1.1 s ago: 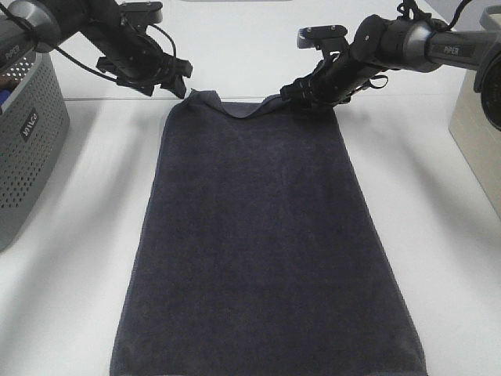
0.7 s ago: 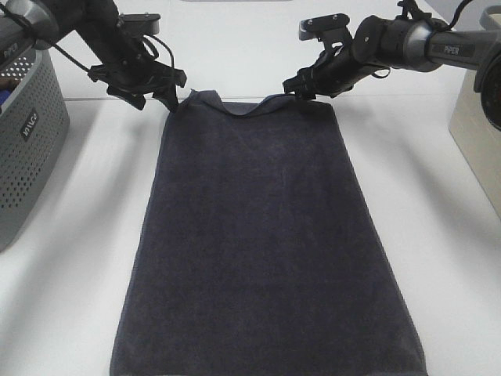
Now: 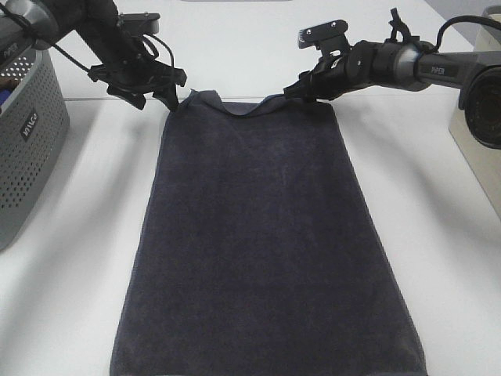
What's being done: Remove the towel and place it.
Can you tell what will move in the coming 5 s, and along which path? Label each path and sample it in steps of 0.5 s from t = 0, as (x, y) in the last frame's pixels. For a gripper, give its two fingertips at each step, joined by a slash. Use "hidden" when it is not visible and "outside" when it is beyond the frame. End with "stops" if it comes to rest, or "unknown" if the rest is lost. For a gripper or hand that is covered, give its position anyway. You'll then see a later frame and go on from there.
left gripper: (142, 109)/(174, 110) (142, 107)/(175, 109) (143, 104)/(176, 106) (144, 102)/(177, 105) (146, 101)/(179, 102) (147, 99)/(180, 101) (147, 99)/(181, 101) (137, 84)/(175, 86) (126, 64)/(167, 67) outside outside
right gripper: (285, 94)/(294, 98) (283, 108)/(288, 112) (278, 119)/(282, 123) (273, 122)/(277, 126) (283, 118)/(287, 122) (300, 110)/(304, 114) (303, 71)/(306, 76) (307, 45)/(328, 47) (312, 41)/(356, 38) outside outside

